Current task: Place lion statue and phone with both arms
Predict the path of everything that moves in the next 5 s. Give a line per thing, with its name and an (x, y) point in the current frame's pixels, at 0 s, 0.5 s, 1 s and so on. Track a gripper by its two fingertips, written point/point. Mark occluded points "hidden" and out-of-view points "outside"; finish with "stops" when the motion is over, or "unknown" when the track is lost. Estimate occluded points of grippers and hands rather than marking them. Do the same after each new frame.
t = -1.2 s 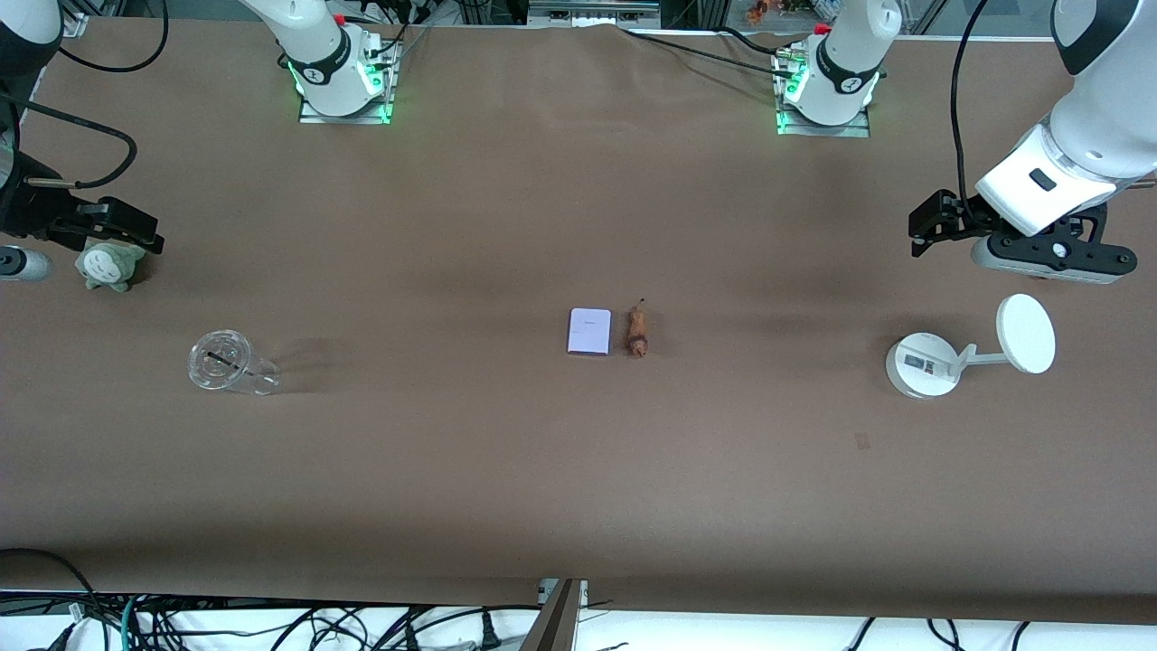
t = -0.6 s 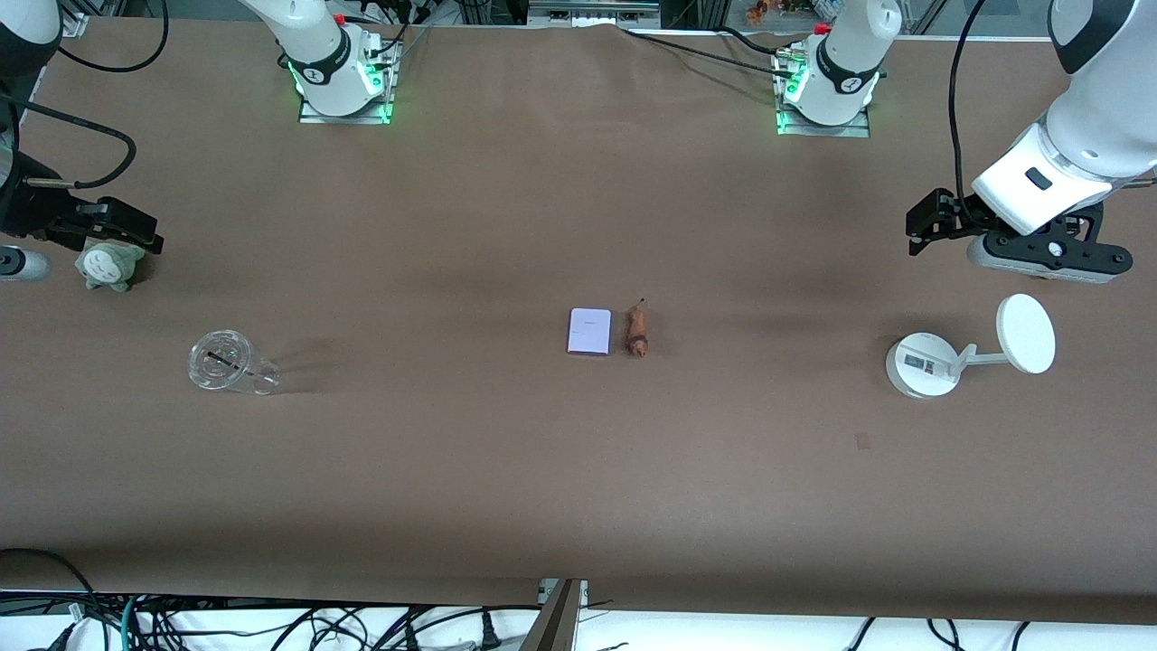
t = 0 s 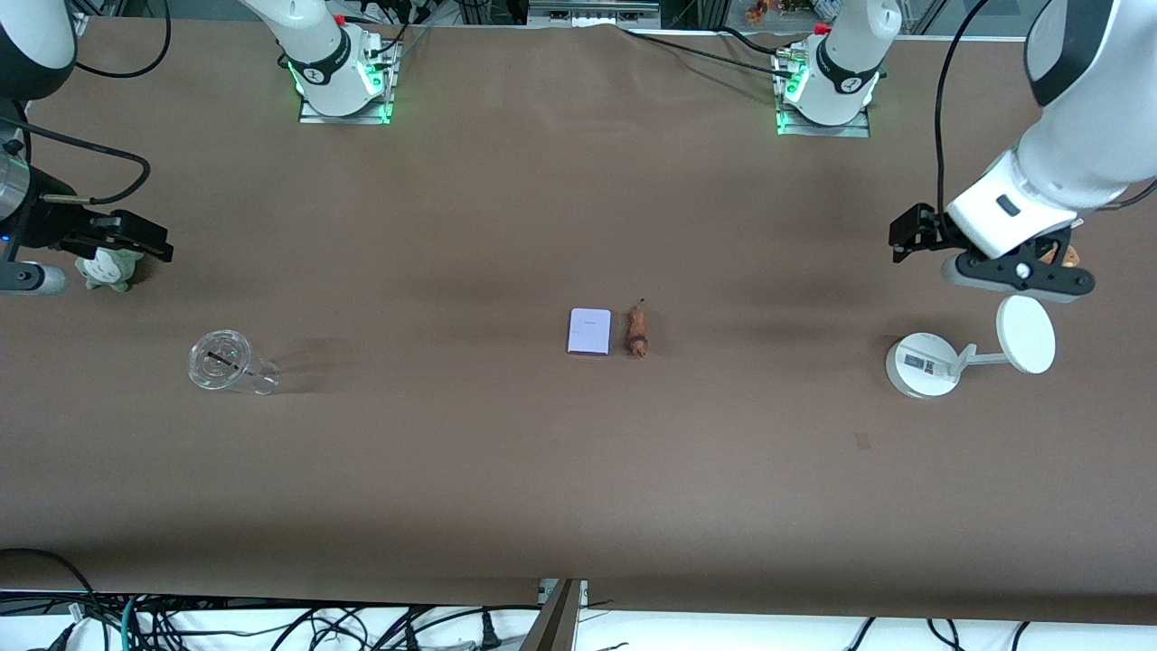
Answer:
robot's left gripper: (899, 255)/(971, 267) (853, 278)/(918, 291) (742, 312)/(798, 320) (645, 327)/(696, 330) (610, 336)/(657, 342) (615, 337)/(646, 340) (671, 346)/(691, 349) (798, 352)/(819, 356) (831, 364)/(851, 366) (837, 365)/(856, 367) (832, 363)/(862, 366)
robot's right gripper: (99, 253)/(167, 256) (143, 275)/(207, 276) (219, 340)/(279, 336) (296, 378)/(349, 378) (339, 377)/(390, 377) (388, 364)/(439, 364) (435, 353)/(485, 356) (517, 327)/(565, 330) (556, 312)/(602, 312) (565, 320)/(611, 320) (567, 325)/(612, 324)

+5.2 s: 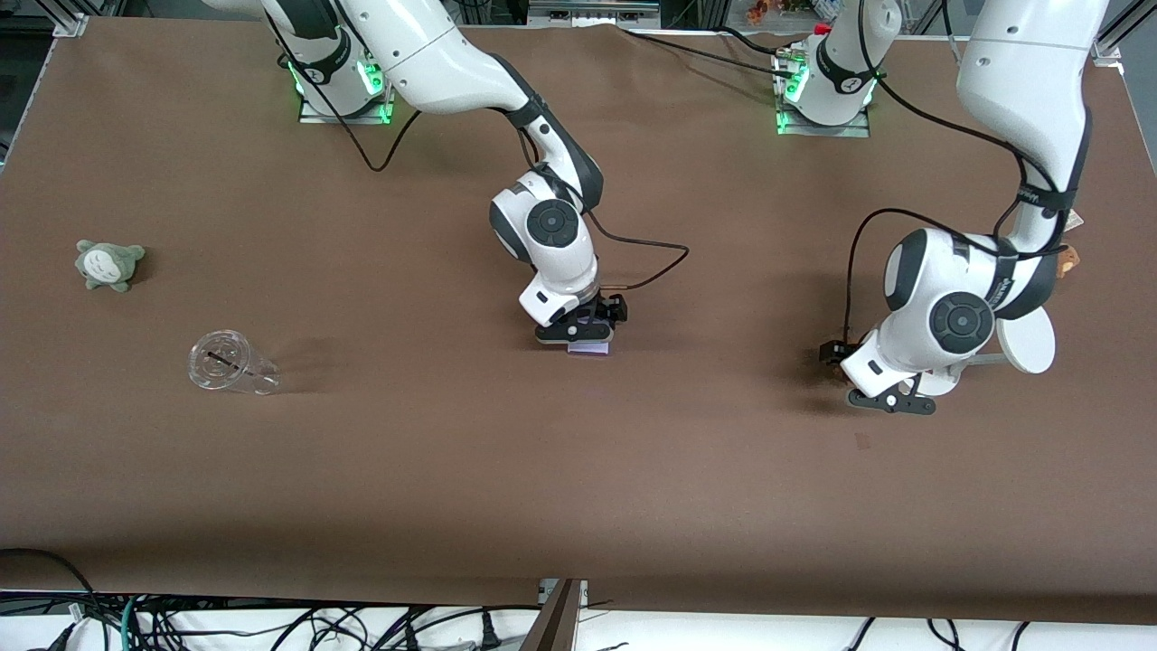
lavender folded phone: (589, 331) (575, 342) (560, 352) (512, 369) (380, 387) (350, 381) (339, 380) stops
robot's left gripper: (831, 361)/(877, 367) (860, 348)/(918, 354) (897, 314)/(963, 329) (944, 247)/(1019, 265) (947, 255)/(1022, 272) (946, 255)/(1020, 272) (946, 256)/(1020, 274) (948, 256)/(1022, 273) (955, 252)/(1031, 269) (959, 247)/(1034, 263) (962, 244)/(1038, 260)
robot's right gripper: (567, 326)/(612, 325) (570, 329)/(612, 328) (568, 336)/(607, 335) (487, 369)/(530, 367) (350, 385)/(394, 383) (324, 374)/(365, 375) (316, 375)/(357, 374) (307, 378)/(355, 376) (256, 386)/(312, 383) (160, 346)/(226, 344) (89, 263)/(162, 261)

